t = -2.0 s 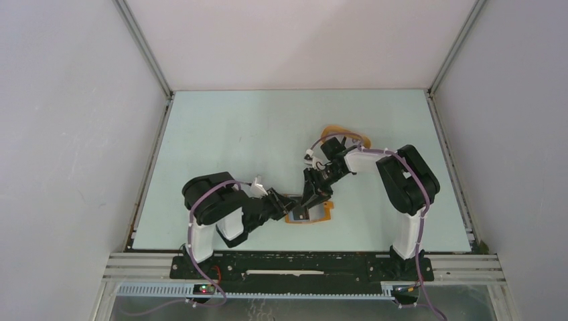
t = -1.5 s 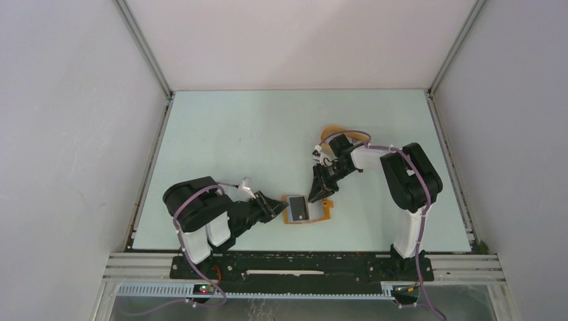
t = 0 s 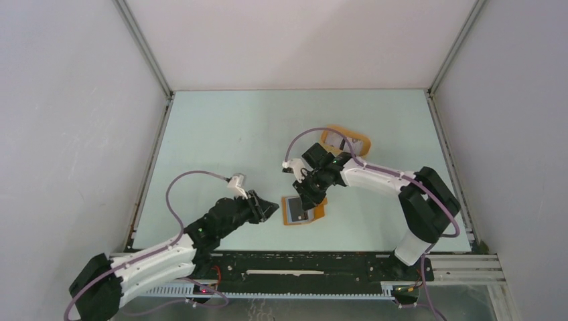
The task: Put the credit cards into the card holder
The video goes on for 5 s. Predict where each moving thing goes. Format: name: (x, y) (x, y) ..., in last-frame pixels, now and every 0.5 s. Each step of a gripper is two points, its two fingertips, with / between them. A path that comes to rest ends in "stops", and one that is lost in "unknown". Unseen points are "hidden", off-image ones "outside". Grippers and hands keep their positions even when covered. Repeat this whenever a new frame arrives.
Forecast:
robot's left gripper: (272, 205)/(277, 205) (278, 215)/(283, 215) (280, 208)/(284, 208) (283, 210)/(288, 210) (288, 208)/(295, 207) stops

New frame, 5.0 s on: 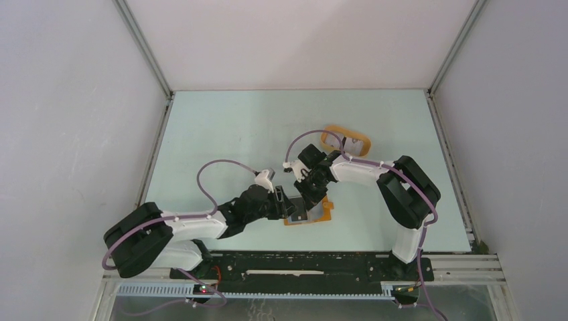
robot's left gripper: (288, 208)/(297, 208) (288, 209)/(297, 208) (289, 209)/(298, 209) (288, 210)/(298, 209) (290, 210)/(299, 210) (293, 208)/(301, 208) (300, 206)/(307, 205) (302, 205)/(308, 204) stops
robot's right gripper: (308, 209)/(308, 209) (308, 209)/(308, 209) (308, 209)/(308, 209) (308, 209)/(308, 209) (308, 209)/(308, 209) (309, 209)/(309, 209) (308, 209)/(308, 209) (309, 207)/(309, 207) (309, 200)/(314, 197) (304, 199)/(310, 197) (305, 202)/(310, 200)

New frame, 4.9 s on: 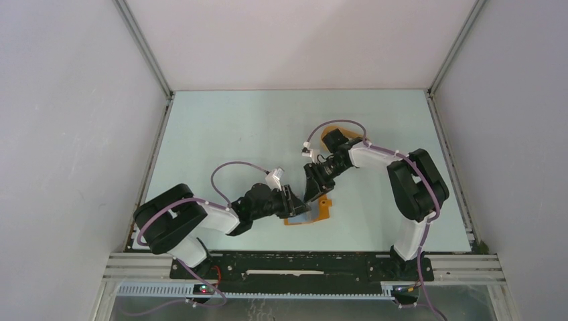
robot's left gripper: (304, 208)/(310, 207) (305, 207)/(310, 207) (305, 209)/(310, 208) (304, 207)/(310, 206) (303, 203)/(308, 202) (305, 201)/(308, 200) (305, 202)/(308, 201) (304, 203)/(306, 202) (297, 206)/(300, 205) (285, 208)/(288, 208) (289, 204)/(293, 204)

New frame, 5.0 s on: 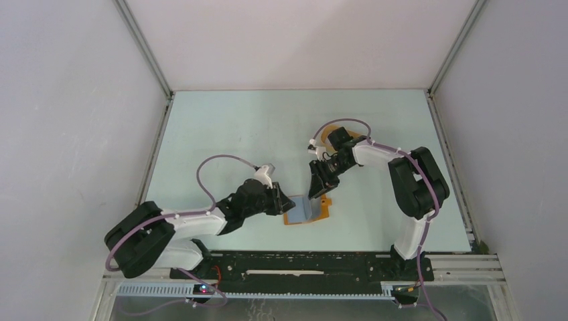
robot's left gripper: (290, 204)/(294, 204) (301, 203)/(305, 204) (281, 167)/(296, 175) (257, 165)/(275, 175) (243, 165)/(262, 176) stops
robot's right gripper: (309, 197)/(314, 196) (321, 184)/(326, 180) (337, 142)/(346, 138) (339, 130)/(346, 133) (337, 133)/(345, 137) (335, 135)/(344, 141) (330, 134)/(338, 140) (329, 133)/(335, 139) (328, 131)/(333, 137) (325, 132)/(330, 138) (322, 133)/(327, 138)

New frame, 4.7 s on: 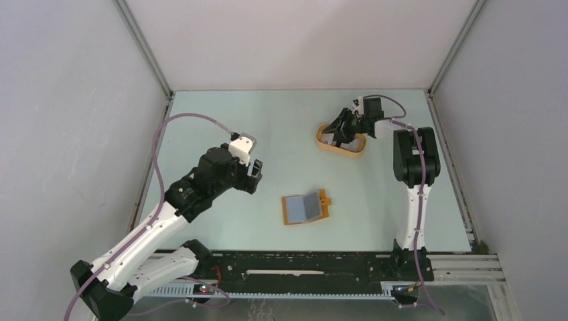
white card with black stripe: (334, 140) (334, 140) (334, 140) (334, 140) (334, 140) (334, 139) (337, 139) (340, 139) (348, 135) (342, 157) (331, 185)
robot's left gripper: (241, 165)/(260, 175) (241, 165)/(260, 175) (241, 165)/(260, 175) (241, 165)/(260, 175) (241, 166)/(260, 176) (241, 166)/(260, 176) (241, 166)/(260, 176) (241, 166)/(260, 176) (242, 164)/(262, 175) (269, 174)/(282, 185) (300, 190)/(307, 213)
robot's right gripper: (323, 132)/(328, 138) (323, 132)/(328, 138) (326, 131)/(331, 137) (329, 132)/(333, 137) (332, 132)/(335, 137) (335, 135)/(337, 138) (337, 136)/(338, 138) (344, 138)/(344, 138) (352, 135)/(352, 135) (347, 145)/(347, 145) (333, 185)/(333, 185)

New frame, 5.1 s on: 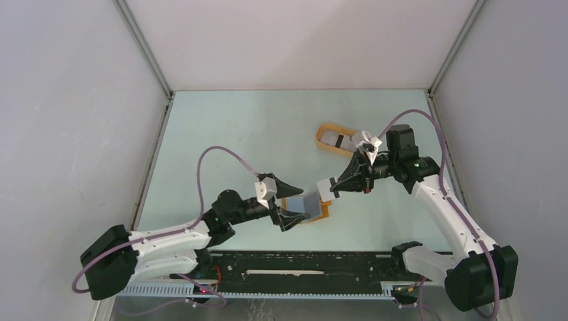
white card with black stripe: (328, 189) (325, 190) (322, 192) (317, 193) (314, 199) (313, 201) (312, 202) (311, 202) (307, 208) (306, 211) (306, 212)
robot's left gripper: (304, 192)/(310, 214) (317, 193)/(321, 211) (324, 201)/(324, 201) (316, 204)/(316, 204) (309, 209)/(309, 209) (308, 211)/(308, 211) (292, 198)/(298, 208) (284, 198)/(293, 205) (289, 194)/(297, 205) (298, 203)/(300, 209) (301, 207)/(302, 210)
robot's right gripper: (330, 187)/(330, 187) (326, 190)/(326, 190) (325, 191)/(325, 191) (327, 199)/(324, 183) (321, 199)/(319, 187) (318, 197)/(318, 194) (317, 196)/(317, 196) (315, 193)/(315, 193) (310, 200)/(310, 200) (309, 205)/(309, 205) (309, 205)/(309, 205)

